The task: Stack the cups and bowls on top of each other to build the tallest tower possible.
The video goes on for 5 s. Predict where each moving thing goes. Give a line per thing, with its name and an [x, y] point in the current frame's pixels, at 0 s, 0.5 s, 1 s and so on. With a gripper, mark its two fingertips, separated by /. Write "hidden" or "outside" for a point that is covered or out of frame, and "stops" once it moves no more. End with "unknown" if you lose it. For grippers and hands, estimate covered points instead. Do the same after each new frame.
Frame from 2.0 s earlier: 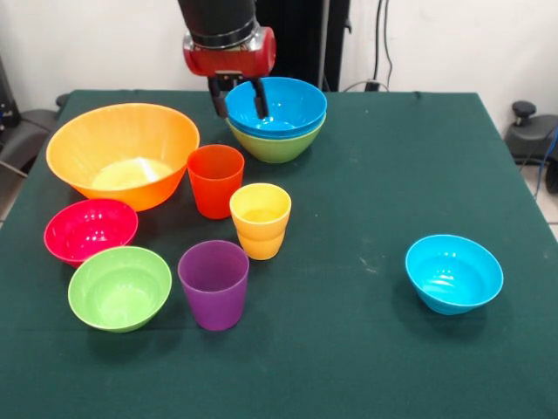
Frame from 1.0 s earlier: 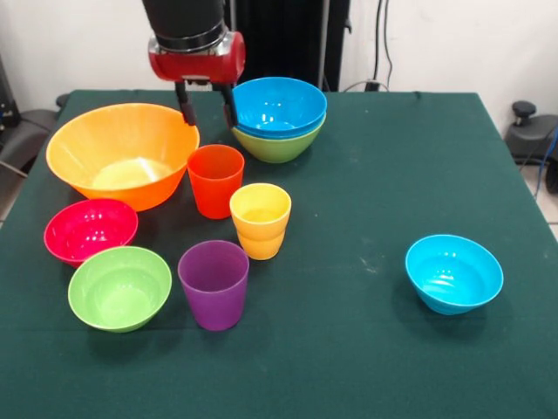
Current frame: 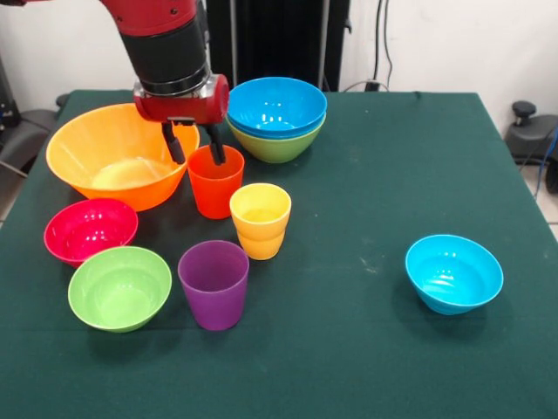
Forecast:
large orange bowl: [123, 155] [123, 155] [123, 155] [123, 155] [123, 155] [123, 155] [127, 157] [137, 160] [141, 161] stops
red-orange cup: [215, 181] [215, 181] [215, 181] [215, 181] [215, 181] [216, 181] [219, 180] [227, 179] stops
gripper: [219, 165]/[190, 164] [215, 166]/[186, 165] [210, 165]/[180, 164] [194, 163]/[165, 161] [168, 162]/[139, 159] [172, 166]/[143, 164] [182, 171]/[154, 169] [196, 175]/[169, 174] [187, 170]/[159, 169] [169, 161]/[140, 159] [181, 162]/[151, 160]

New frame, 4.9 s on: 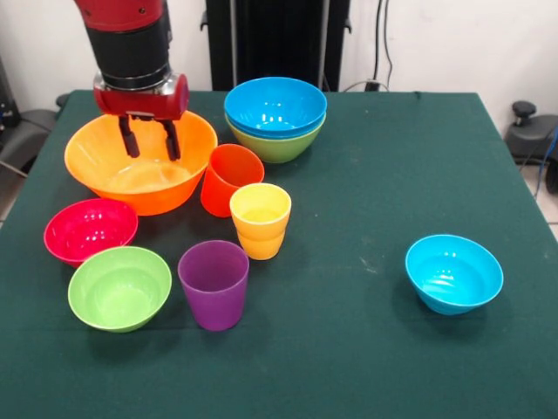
large orange bowl: [141, 161] [141, 161] [141, 161] [143, 159] [146, 155] [141, 159] [134, 162] [124, 170] [129, 171] [142, 170] [158, 149]
red-orange cup: [231, 179] [233, 178] [232, 179] [234, 179] [262, 185] [276, 186] [278, 185] stops
pink-red bowl: [91, 233] [91, 233] [91, 233] [91, 233] [89, 234] [63, 250] [57, 254] stops
small light green bowl: [119, 289] [119, 289] [119, 289] [119, 289] [118, 290] [111, 301] stops
gripper: [174, 161]/[145, 159] [205, 170]/[175, 169] [212, 184]/[183, 183] [211, 189]/[181, 188] [220, 202]/[192, 201] [213, 202]/[204, 202] [213, 201]/[203, 201] [200, 186]/[197, 186] [189, 152]/[189, 152] [203, 143]/[203, 143] [216, 113]/[216, 113]

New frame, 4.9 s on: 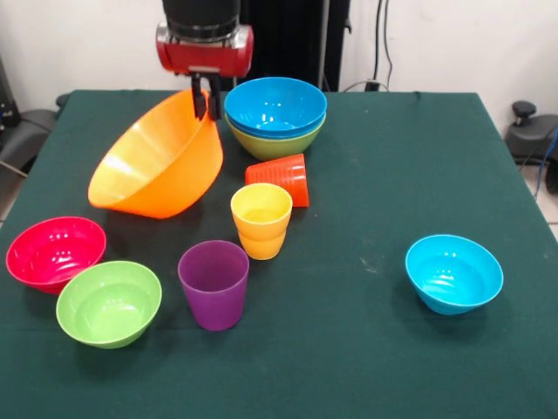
large orange bowl: [158, 155] [161, 123] [173, 87] [191, 57] [222, 41] [249, 36] [251, 44] [238, 55] [233, 58] [243, 56] [268, 62]
gripper: [213, 122]/[213, 122] [218, 81]/[218, 81] [225, 44]/[225, 44] [246, 12]/[246, 12] outside outside [317, 5]/[317, 5] [297, 24]/[297, 24] [295, 28]/[295, 28] [305, 27]/[305, 27] [328, 30]/[328, 30]

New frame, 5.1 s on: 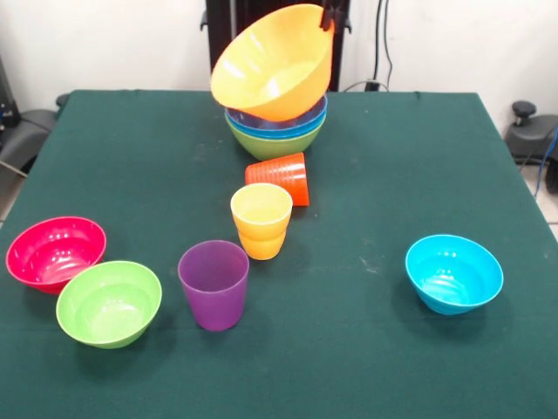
large orange bowl: [274, 64] [273, 80] [267, 82] [267, 85] stops
gripper: [334, 32]/[334, 32] [338, 57]/[338, 57] [337, 73]/[337, 73] [330, 75]/[328, 75] [342, 77]/[315, 72] [345, 78]/[318, 72] [362, 62]/[333, 56] [367, 52]/[337, 46] [368, 62]/[337, 57] [364, 88]/[332, 82] [368, 105]/[335, 100]

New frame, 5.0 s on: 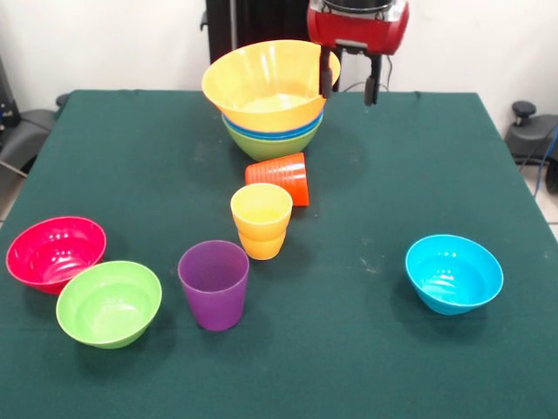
gripper: [368, 105]/[335, 99] [376, 122]/[343, 116] [350, 154]/[319, 148] [323, 174]/[293, 168] [323, 180]/[293, 175] [325, 196]/[294, 191] [326, 215]/[294, 210] [337, 217]/[306, 214] [340, 209]/[306, 206] [340, 204]/[305, 201] [343, 207]/[309, 204]

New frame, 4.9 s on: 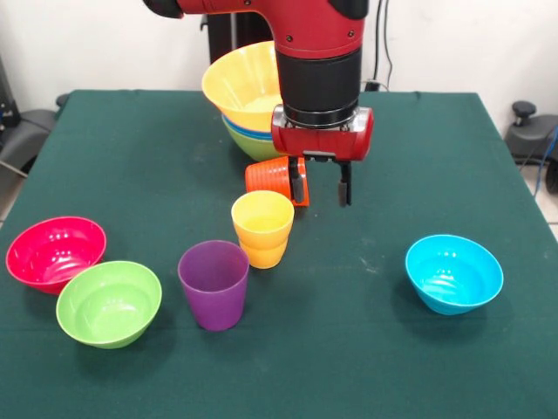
gripper: [343, 207]/[308, 203] [344, 205]/[309, 202] [342, 199]/[308, 195] [339, 212]/[303, 208] [329, 233]/[293, 229] [307, 230]/[272, 225] [306, 210]/[270, 206] [308, 212]/[272, 209] [306, 216]/[271, 212] [305, 216]/[271, 213] [311, 222]/[277, 218]

